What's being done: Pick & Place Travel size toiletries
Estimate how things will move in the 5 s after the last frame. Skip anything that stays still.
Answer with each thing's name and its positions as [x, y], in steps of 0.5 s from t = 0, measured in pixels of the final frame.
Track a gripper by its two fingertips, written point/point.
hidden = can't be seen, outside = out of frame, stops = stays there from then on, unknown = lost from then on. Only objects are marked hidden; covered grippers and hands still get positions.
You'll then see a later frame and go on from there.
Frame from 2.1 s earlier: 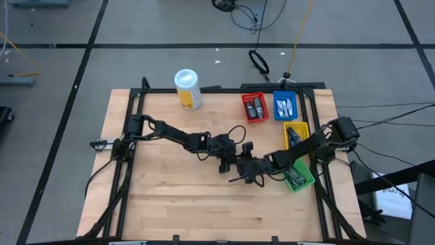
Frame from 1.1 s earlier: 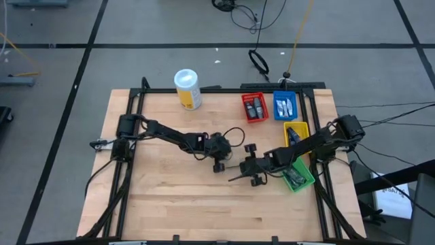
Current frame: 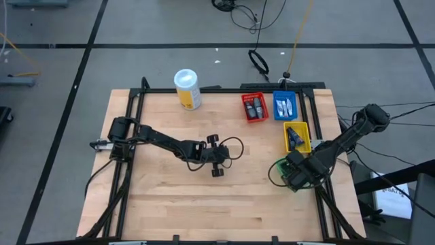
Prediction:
robot's left gripper: [227, 154]/[227, 155] [228, 157]/[229, 157] [230, 159]/[230, 159] [210, 149]/[210, 149] [189, 146]/[189, 146] [180, 137]/[180, 138] [174, 136]/[174, 137] [170, 143]/[170, 144] stops
robot's right gripper: [296, 172]/[298, 170] [273, 166]/[276, 158] [266, 165]/[266, 164] [271, 162]/[271, 162] stops

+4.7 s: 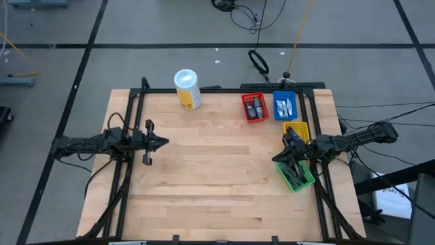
robot's right gripper: [272, 160]/[272, 160] [274, 155]/[274, 155] [272, 144]/[272, 144] [272, 138]/[272, 138] [272, 142]/[272, 142] stops

